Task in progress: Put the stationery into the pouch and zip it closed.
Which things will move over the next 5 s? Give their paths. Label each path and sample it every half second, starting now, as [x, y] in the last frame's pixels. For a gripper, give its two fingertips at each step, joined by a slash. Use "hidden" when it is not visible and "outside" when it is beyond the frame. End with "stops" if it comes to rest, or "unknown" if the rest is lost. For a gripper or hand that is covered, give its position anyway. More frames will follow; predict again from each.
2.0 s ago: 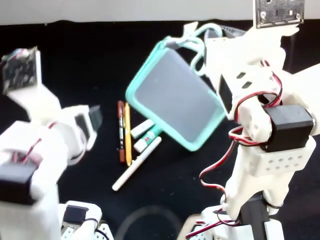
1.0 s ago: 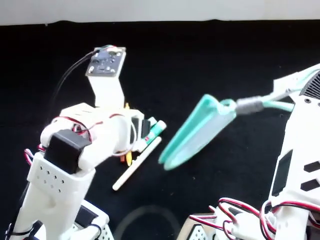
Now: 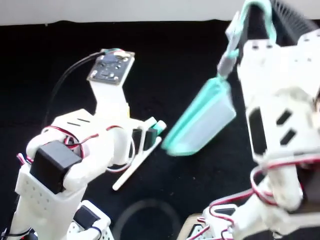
teal mesh zipper pouch: [201, 119] [174, 140] [174, 145] [177, 141] [179, 137] [177, 145] [177, 150] [179, 147] [181, 147] [183, 146] [183, 145]
left gripper: [139, 131]/[155, 133] [128, 125]/[145, 125] [113, 114]/[141, 106] [125, 105]/[154, 97] [137, 95]/[166, 88] [150, 92]/[179, 89] [152, 92]/[181, 90] [140, 96]/[169, 94] [139, 102]/[167, 103] [142, 105]/[172, 104] [150, 106]/[179, 107]
right gripper: [255, 3]/[263, 0] [223, 0]/[234, 0] [199, 8]/[204, 2] [198, 10]/[203, 5] [197, 12]/[203, 7] [202, 12]/[207, 7] [206, 12]/[211, 7] stops

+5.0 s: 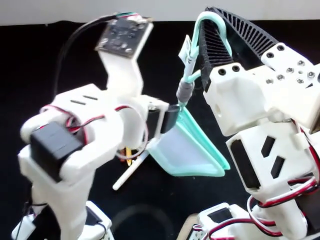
teal mesh zipper pouch: [183, 145] [183, 141] [181, 139] [180, 139] [184, 140] [186, 140] [185, 141] [192, 146] [174, 142] [134, 130] [118, 124]
left gripper: [150, 106]/[179, 107] [156, 105]/[182, 108] [145, 103]/[172, 104] [144, 98]/[172, 97] [159, 98]/[183, 99] [165, 100]/[186, 101] [166, 101]/[187, 103] [168, 103]/[182, 106] [144, 103]/[150, 103] [101, 101]/[106, 100] [79, 97]/[84, 95]
right gripper: [205, 13]/[210, 7] [204, 15]/[209, 10] [203, 16]/[209, 11] [204, 16]/[209, 11] [204, 18]/[209, 13] [209, 18]/[214, 13] [212, 18]/[217, 13] [210, 19]/[216, 13] [209, 30]/[214, 25] [206, 55]/[211, 50] [203, 66]/[209, 61]

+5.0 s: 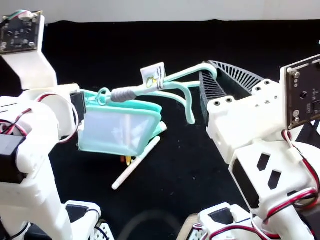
teal mesh zipper pouch: [118, 124] [108, 119] [85, 122] [89, 121] [87, 124] [86, 127] [85, 128] [85, 129] [78, 139] stops
left gripper: [79, 97]/[84, 95] [64, 94]/[69, 92] [46, 94]/[50, 92] [46, 94]/[50, 91] [46, 95]/[51, 93] [46, 96]/[51, 94] [45, 97]/[50, 95] [46, 104]/[51, 103] [36, 121]/[41, 120] stops
right gripper: [203, 66]/[209, 61] [203, 67]/[209, 63] [209, 70]/[215, 67] [210, 71]/[217, 67] [215, 72]/[221, 69] [220, 73]/[226, 70] [220, 73]/[226, 71] [226, 91]/[233, 90] [194, 124]/[199, 121] [167, 137]/[173, 131] [139, 150]/[147, 140]

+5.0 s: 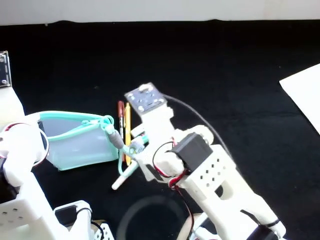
teal mesh zipper pouch: [78, 140] [78, 140] [77, 140] [82, 148] [80, 145] [70, 145] stops
green and white glue stick: [149, 135] [149, 135] [149, 135] [149, 135] [149, 135] [149, 135] [149, 135] [150, 137] [151, 140] [146, 128] [139, 79]
white pen: [136, 163] [136, 163] [136, 163] [136, 163] [136, 163] [136, 163] [136, 163] [137, 164] [138, 166] [147, 173] [149, 175]
white eraser: [143, 127] hidden [143, 127] [143, 127] [143, 127] [143, 127] [143, 127] hidden hidden hidden [136, 125]
left gripper: [35, 123]/[41, 121] [35, 123]/[41, 121] [34, 127]/[39, 126] [51, 134]/[57, 132] [50, 132]/[55, 131] [37, 136]/[42, 134] [34, 136]/[39, 135] stops
right gripper: [139, 150]/[147, 140] [135, 157]/[146, 145] [155, 160]/[166, 149] [161, 157]/[171, 146] [163, 150]/[174, 140] [157, 134]/[171, 128] [141, 126]/[158, 125] [139, 130]/[156, 133] [141, 136]/[158, 142] [140, 128]/[152, 129] [133, 80]/[145, 77]

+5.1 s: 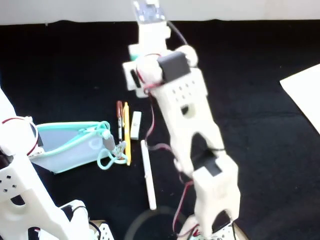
teal mesh zipper pouch: [67, 145] [67, 145] [66, 147] [66, 148] [65, 148] [60, 145] [58, 143] [58, 143] [58, 143] stops
green and white glue stick: [138, 67] [73, 101] [42, 110] [41, 108] [46, 114] [42, 110] [40, 108] [39, 108] [37, 110] [31, 100] [27, 96]
left gripper: [34, 136]/[39, 135] [34, 136]/[39, 135] [32, 135]/[37, 134] [32, 136]/[37, 134] [31, 138]/[37, 136] [26, 135]/[31, 133] [24, 133]/[29, 132] [23, 133]/[28, 131] [24, 133]/[29, 131] stops
right gripper: [131, 68]/[143, 65] [67, 107]/[81, 97] [36, 118]/[50, 106] [35, 117]/[50, 105] [38, 122]/[53, 110] [33, 119]/[48, 105] [29, 116]/[44, 101] [25, 113]/[42, 101] [24, 113]/[41, 101] [18, 104]/[36, 91] [13, 98]/[31, 87]

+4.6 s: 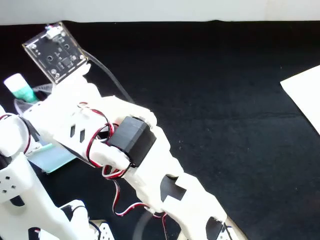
teal mesh zipper pouch: [58, 142] [58, 140] [55, 139] [54, 138] [54, 137] [53, 138] [52, 138] [54, 140] [65, 140] [63, 136] [58, 134]
green and white glue stick: [30, 98] [26, 95] [22, 96] [31, 102] [49, 104] [46, 115] [52, 124] [56, 128] hidden hidden [61, 151]
left gripper: [25, 132]/[30, 130] [25, 131]/[30, 130] [21, 131]/[26, 130] [19, 131]/[24, 129] [19, 130]/[25, 129] [19, 131]/[24, 129] [19, 131]/[24, 130] [21, 132]/[26, 131] [31, 134]/[36, 133] [30, 131]/[34, 130] [25, 133]/[30, 131]
right gripper: [16, 101]/[34, 89] [13, 97]/[30, 86] [8, 97]/[25, 86] [16, 97]/[29, 88] [35, 101]/[47, 90] [32, 119]/[45, 104] [39, 127]/[50, 115] [43, 133]/[54, 122] [50, 139]/[58, 128] [40, 134]/[52, 118] [66, 76]/[90, 64]

